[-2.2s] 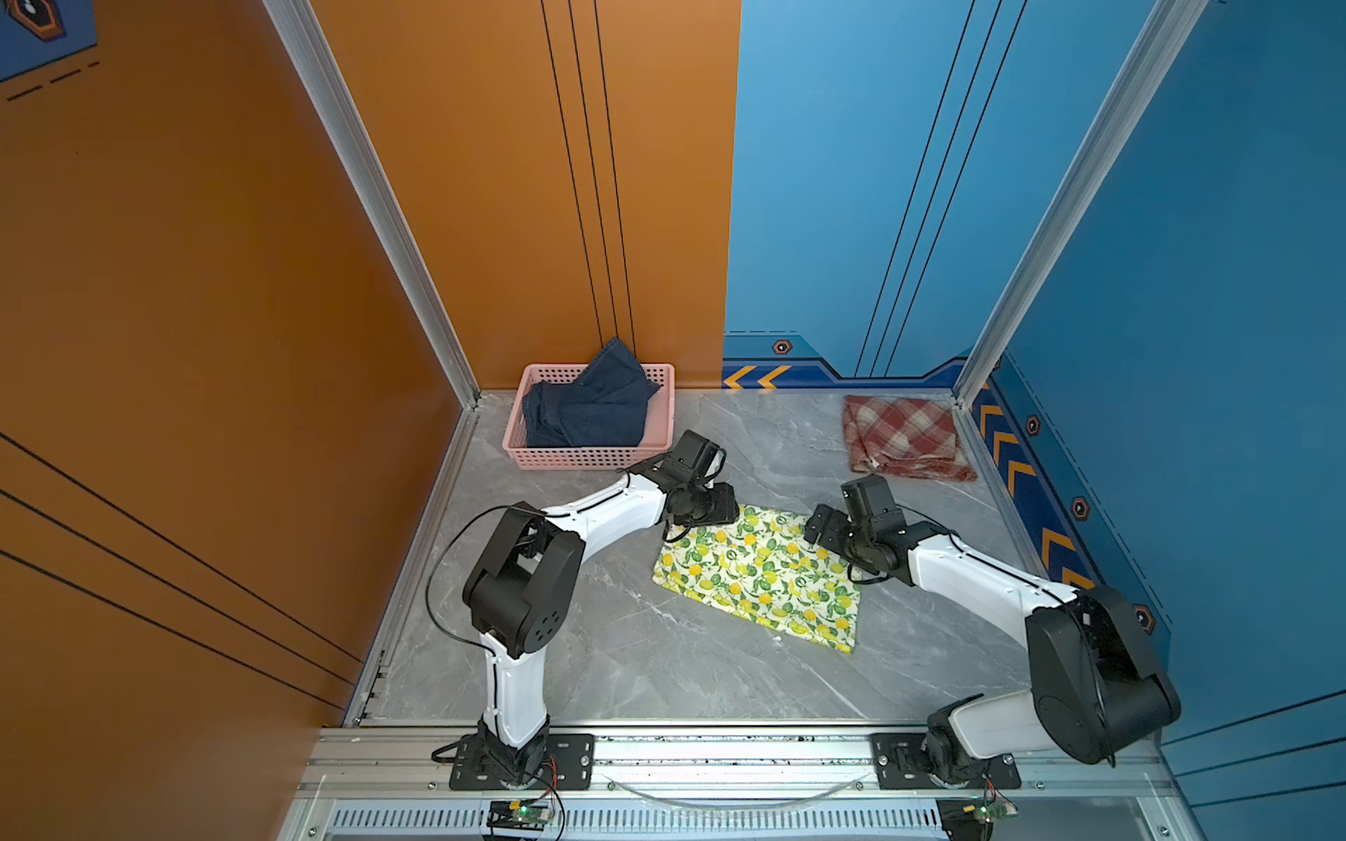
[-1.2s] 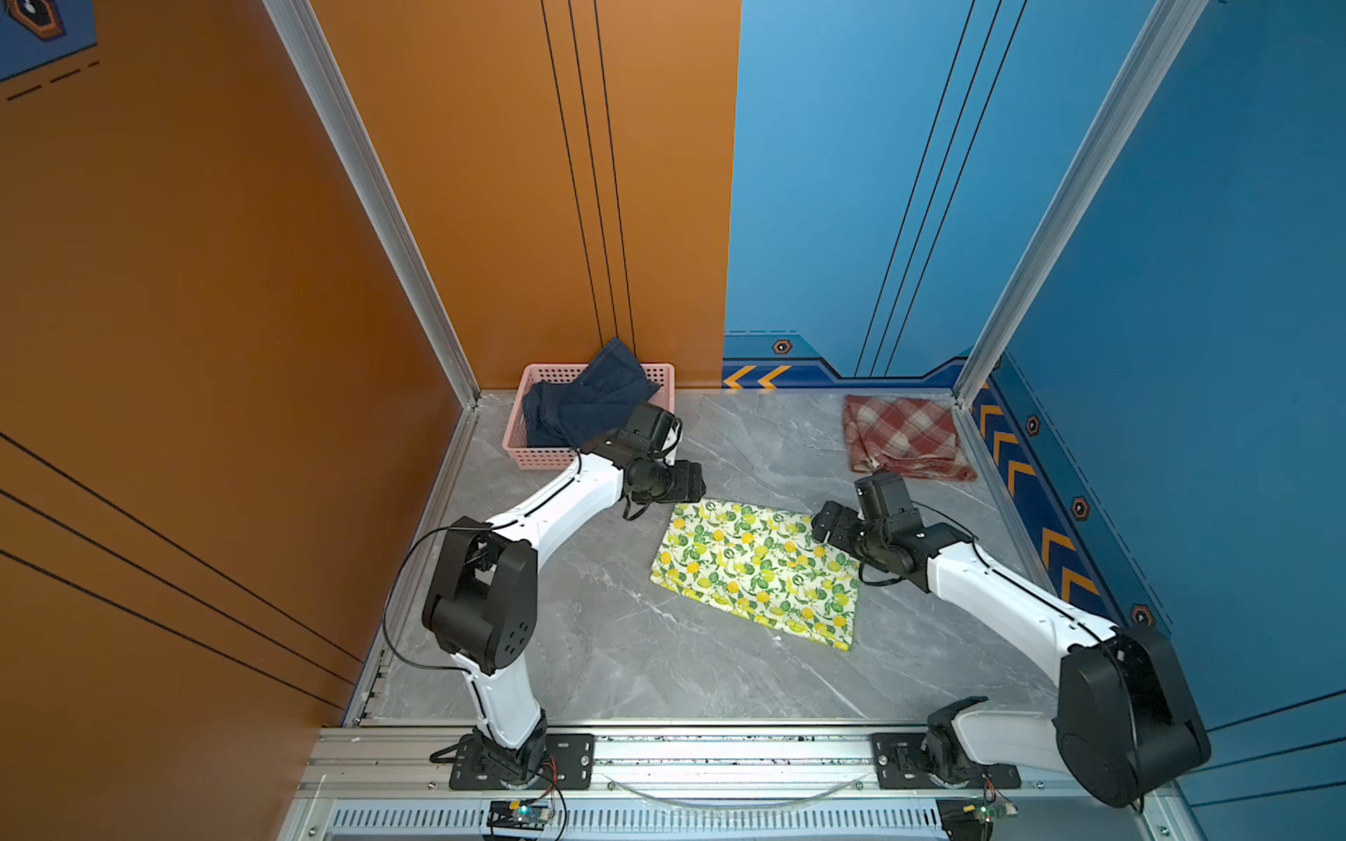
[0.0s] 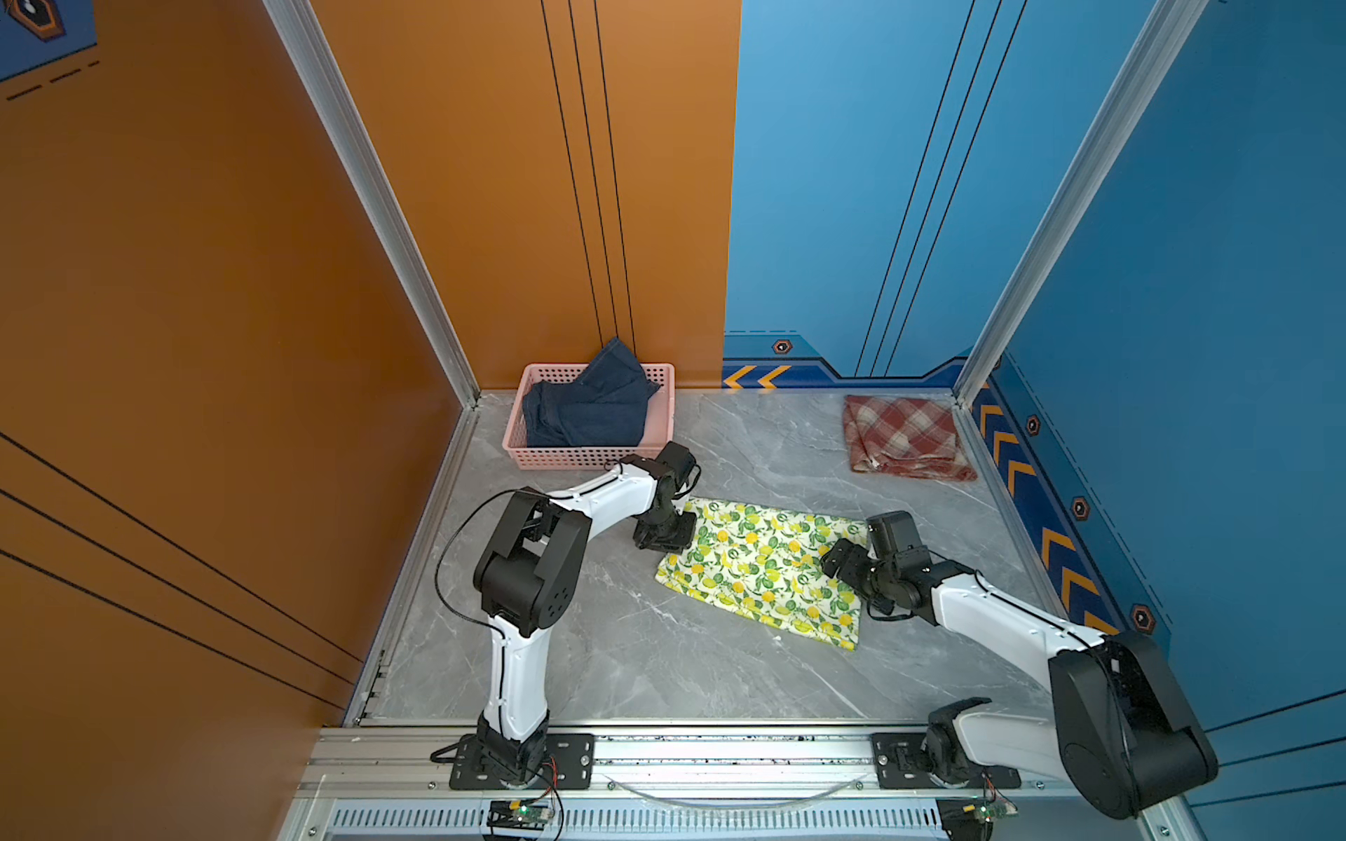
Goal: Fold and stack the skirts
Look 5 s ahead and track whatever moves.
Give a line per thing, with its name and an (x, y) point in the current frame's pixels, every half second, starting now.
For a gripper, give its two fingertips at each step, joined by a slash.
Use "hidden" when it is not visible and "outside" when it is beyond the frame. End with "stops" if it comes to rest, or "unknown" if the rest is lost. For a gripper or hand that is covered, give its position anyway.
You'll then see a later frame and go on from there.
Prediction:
lemon-print skirt: (768, 566) (753, 560) (728, 551) stops
robot's left gripper: (676, 552)/(682, 553) (655, 540)/(656, 540) (665, 506)/(666, 507) (724, 531)/(724, 532) (749, 532)/(768, 544) (732, 512)/(759, 520) (700, 540)/(728, 549) (730, 569)/(740, 573) (740, 565)/(749, 568) (663, 508)/(684, 507) (667, 540)/(686, 540)
robot's right gripper: (822, 562)/(859, 588) (820, 565)/(849, 586) (791, 571)/(794, 573) (761, 556)/(762, 557) (764, 553)/(779, 565) (783, 555)/(802, 570) (767, 539)/(791, 558) (754, 529)/(776, 546) stops

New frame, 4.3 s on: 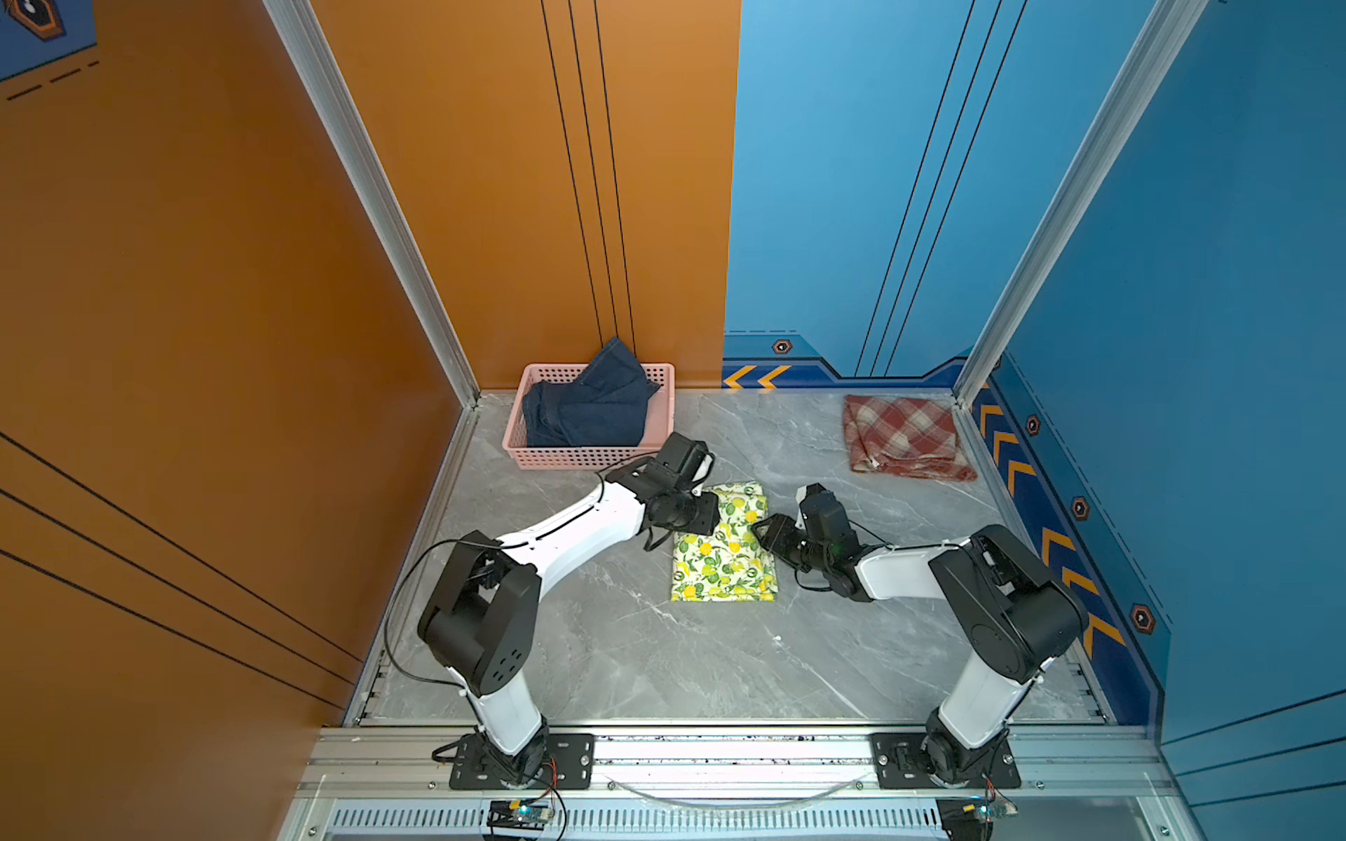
lemon-print skirt: (723, 545) (723, 545) (723, 542) (728, 536) (734, 549) (805, 479) (865, 423) (891, 412) (901, 429) stops
robot's left gripper: (698, 517)/(719, 519) (661, 533)/(681, 532) (671, 538)/(689, 539) (674, 535)/(690, 536) (677, 530)/(698, 531) (669, 496)/(692, 497) (681, 508)/(702, 511) (682, 510)/(714, 514) (683, 509)/(716, 512) (666, 508)/(710, 513) (617, 446)/(668, 447)
robot's right gripper: (753, 531)/(769, 543) (752, 535)/(771, 545) (750, 535)/(770, 545) (748, 534)/(759, 538) (759, 542)/(761, 543) (808, 464)/(809, 465) (918, 384)/(919, 385) (928, 371)/(928, 373) (914, 422)/(915, 432) (933, 419)/(945, 467) (837, 431)/(882, 455)

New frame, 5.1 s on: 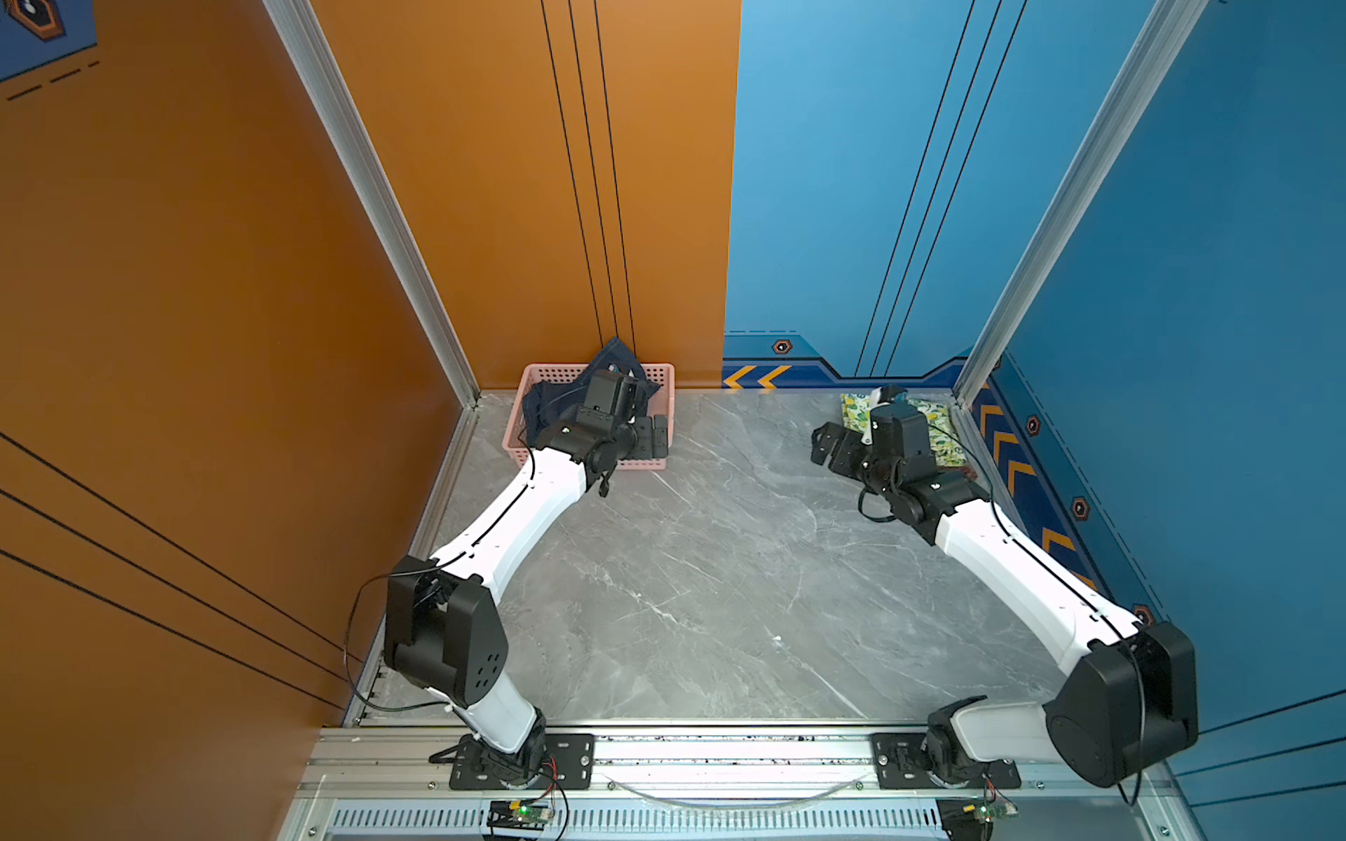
blue denim skirt: (591, 406) (591, 406) (591, 406) (592, 404) (596, 385) (623, 334) (766, 470) (787, 566) stops
robot's left gripper: (610, 432)/(661, 431) (555, 413)/(601, 402) (541, 405)/(581, 391) (559, 419)/(565, 417) (579, 350)/(580, 350) (630, 250)/(632, 250) (717, 416)/(751, 422) (688, 488)/(730, 498) (688, 540)/(730, 556) (662, 545)/(703, 555) (636, 541)/(676, 543)
robot's right gripper: (816, 435)/(864, 451) (750, 478)/(799, 464) (719, 495)/(767, 473) (725, 469)/(777, 452) (787, 445)/(840, 445) (826, 441)/(879, 447) (901, 459)/(953, 481) (846, 552)/(895, 571) (856, 543)/(896, 575) (840, 491)/(841, 492) (714, 461)/(759, 459)

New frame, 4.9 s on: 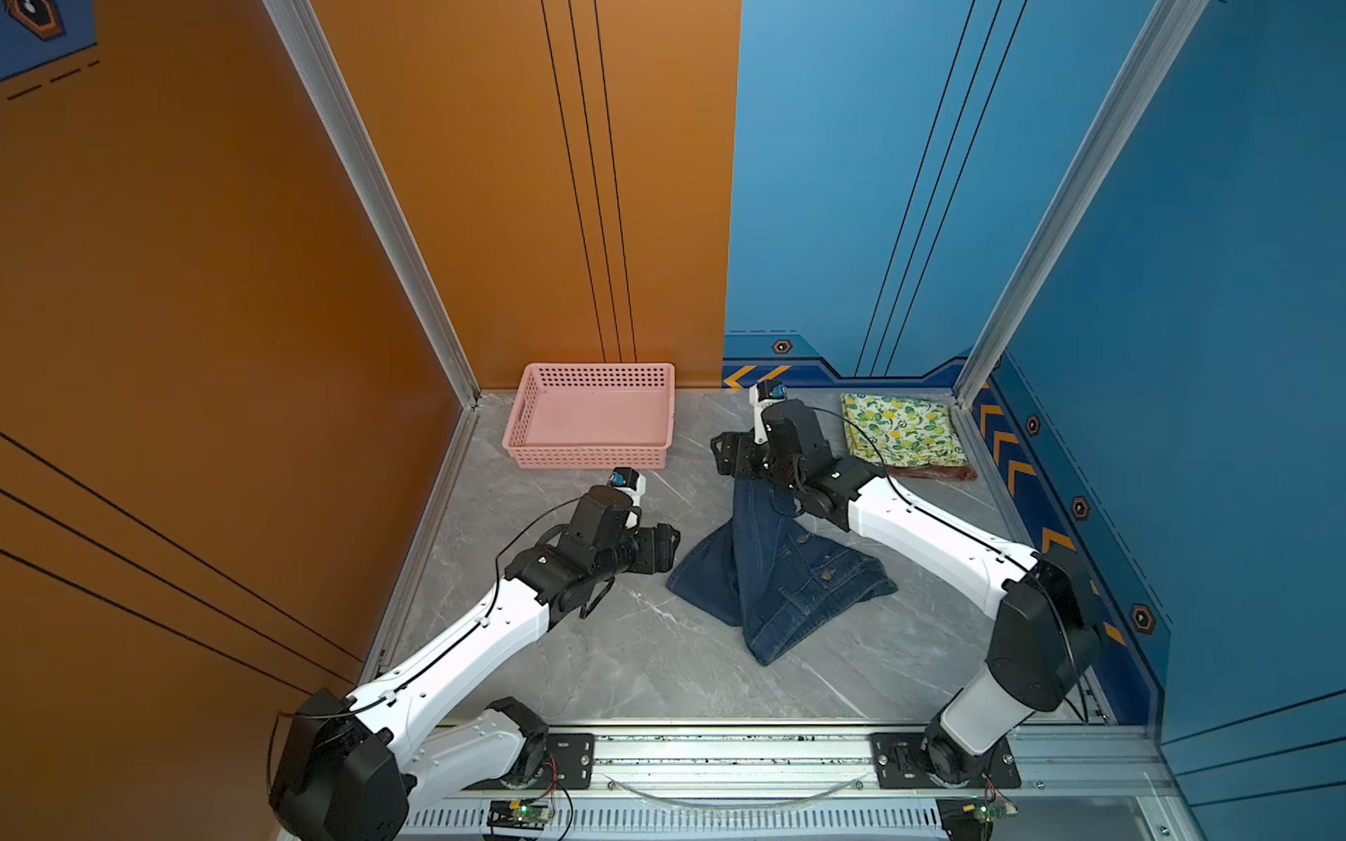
blue denim skirt: (778, 570) (776, 559) (776, 559) (775, 560) (768, 563) (727, 576) (719, 578) (719, 574) (776, 576) (788, 565) (746, 548)
robot's left gripper: (638, 534)/(678, 537) (667, 574)/(707, 584) (730, 622)/(775, 636) (757, 632)/(789, 636) (765, 617)/(765, 617) (638, 598)/(663, 592) (604, 627)/(646, 614) (649, 608)/(651, 607) (660, 505)/(660, 505) (631, 601)/(666, 601) (634, 590)/(673, 589)
robot's right gripper: (715, 443)/(754, 443) (799, 490)/(848, 499) (845, 508)/(891, 529) (849, 537)/(894, 559) (842, 547)/(888, 564) (810, 565)/(859, 569) (784, 620)/(828, 611) (803, 654)/(824, 649) (842, 542)/(843, 542) (836, 518)/(837, 517) (808, 481)/(810, 480)

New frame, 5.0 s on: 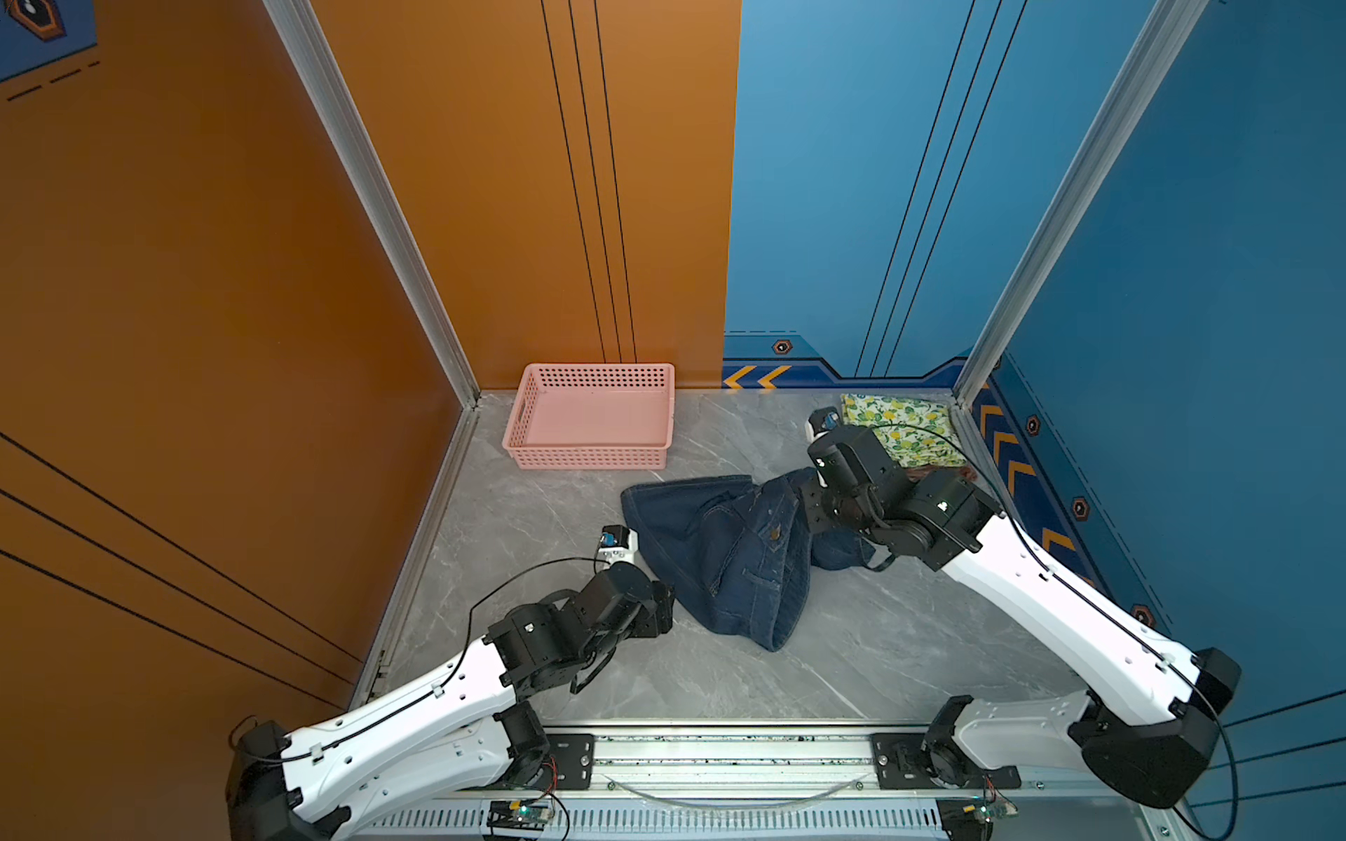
blue denim skirt: (740, 547) (744, 553) (747, 557) (747, 557) (747, 555) (728, 561) (730, 566) (728, 551) (769, 504) (775, 465) (732, 563)
robot's left gripper: (635, 591)/(674, 591) (691, 633)/(730, 650) (742, 649)/(776, 672) (734, 656)/(755, 670) (736, 635)/(736, 635) (657, 609)/(658, 609) (640, 618)/(641, 617) (631, 585)/(632, 585) (638, 442)/(639, 442) (651, 371)/(651, 371) (610, 600)/(644, 604)
robot's right gripper: (813, 488)/(815, 488) (856, 590)/(863, 589) (847, 586)/(871, 585) (849, 584)/(873, 584) (841, 584)/(877, 584) (820, 610)/(860, 607) (797, 653)/(833, 647) (817, 608)/(818, 607) (863, 449)/(864, 449) (876, 379)/(877, 379) (858, 579)/(917, 581)

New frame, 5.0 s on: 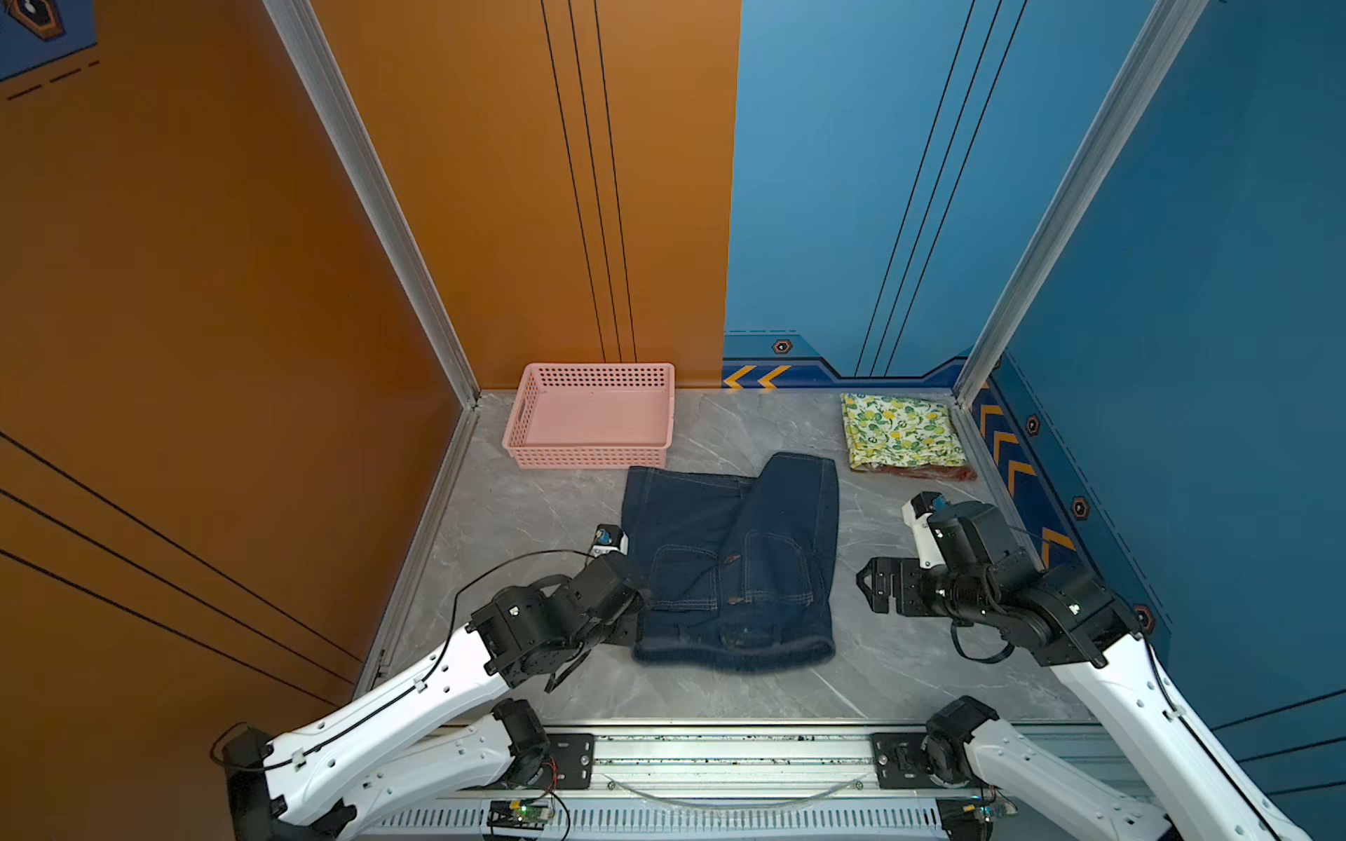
blue denim skirt: (732, 563) (736, 578) (736, 578) (747, 582) stops
robot's left gripper: (610, 600)/(644, 603) (601, 609)/(649, 610) (625, 611)/(670, 612) (622, 605)/(664, 602) (630, 570)/(662, 565) (648, 558)/(648, 558) (648, 557)/(649, 557) (641, 563)/(642, 562) (627, 565)/(645, 560) (611, 574)/(640, 566) (617, 586)/(643, 580)
robot's right gripper: (858, 579)/(917, 581) (823, 588)/(879, 593) (816, 591)/(841, 596) (845, 589)/(862, 597) (840, 522)/(874, 542) (841, 499)/(864, 507) (845, 490)/(854, 492) (861, 493)/(862, 493) (853, 494)/(885, 509) (850, 511)/(887, 529) (855, 527)/(867, 533)

